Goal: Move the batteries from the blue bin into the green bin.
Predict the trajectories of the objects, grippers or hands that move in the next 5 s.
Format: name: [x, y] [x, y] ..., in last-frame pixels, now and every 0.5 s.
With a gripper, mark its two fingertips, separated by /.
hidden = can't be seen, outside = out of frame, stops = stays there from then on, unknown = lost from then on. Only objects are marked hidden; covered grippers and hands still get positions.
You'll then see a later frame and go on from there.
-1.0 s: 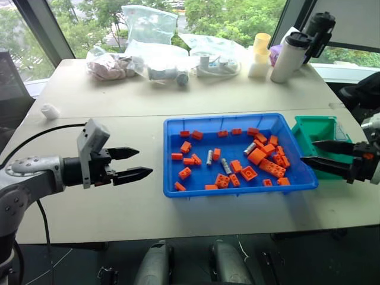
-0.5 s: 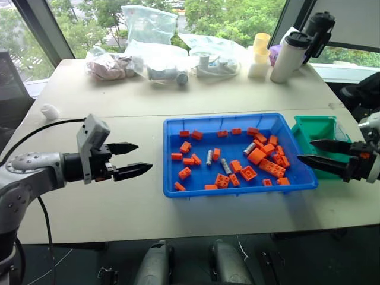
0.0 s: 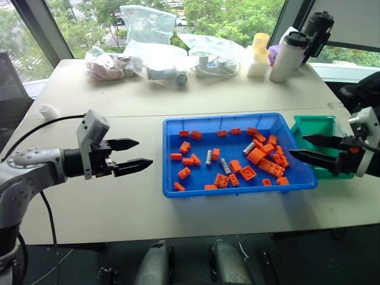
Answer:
silver battery: [210, 157] [210, 157] [210, 157] [208, 155] [204, 148] [205, 151] [220, 143] [314, 106] [329, 129] hidden hidden
silver battery: [226, 166] [226, 166] [226, 166] hidden [227, 167] [227, 166] [233, 166] stops
narrow orange brick: [216, 154] [216, 154] [216, 154] [216, 154] hidden [213, 144] stops
left gripper: [140, 142]/[153, 161] [147, 145]/[158, 166] [153, 147]/[163, 169] [155, 144]/[166, 166] [157, 142]/[169, 163] [157, 138]/[170, 160] [157, 138]/[169, 160] [182, 121]/[194, 144] [189, 126]/[200, 152] [182, 133]/[191, 159] [178, 140]/[185, 166]
right gripper: [302, 137]/[288, 151] [241, 149]/[230, 164] [212, 161]/[201, 173] [210, 157]/[200, 167] [206, 145]/[204, 157] [211, 150]/[210, 157] [229, 146]/[224, 152] [318, 113]/[312, 116] [331, 133]/[325, 136] [304, 123]/[287, 132] [256, 147]/[245, 165]

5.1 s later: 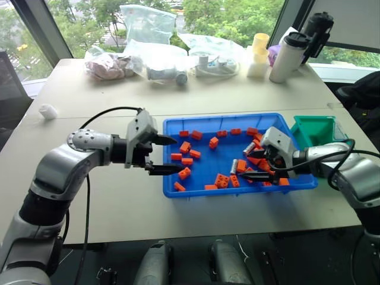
silver battery: [235, 166] [235, 166] [234, 166] [241, 153] [282, 114] [331, 132] [322, 151] hidden hidden hidden hidden
silver battery: [250, 148] [250, 148] hidden hidden [250, 148] [250, 148] [250, 148] [250, 149] [249, 149] [246, 147] [283, 133]
narrow orange brick: [235, 180] [235, 180] [238, 180] [244, 176] stops
square orange brick: [250, 175] [250, 175] [254, 174] [267, 174] [267, 173] [264, 172] [264, 172] [265, 173] stops
left gripper: [178, 142]/[185, 168] [176, 145]/[184, 170] [176, 144]/[184, 170] [178, 140]/[187, 166] [189, 130]/[198, 156] [201, 126]/[209, 153] [194, 129]/[202, 156] [191, 132]/[200, 158] [191, 134]/[199, 160] [190, 135]/[199, 160] [197, 131]/[206, 157]
right gripper: [246, 154]/[237, 174] [238, 151]/[231, 172] [236, 155]/[231, 175] [243, 145]/[235, 159] [285, 110]/[270, 120] [327, 127]/[314, 132] [325, 103]/[299, 112] [284, 120]/[267, 130] [267, 135]/[256, 143] [251, 143]/[244, 152] [287, 132]/[280, 139]

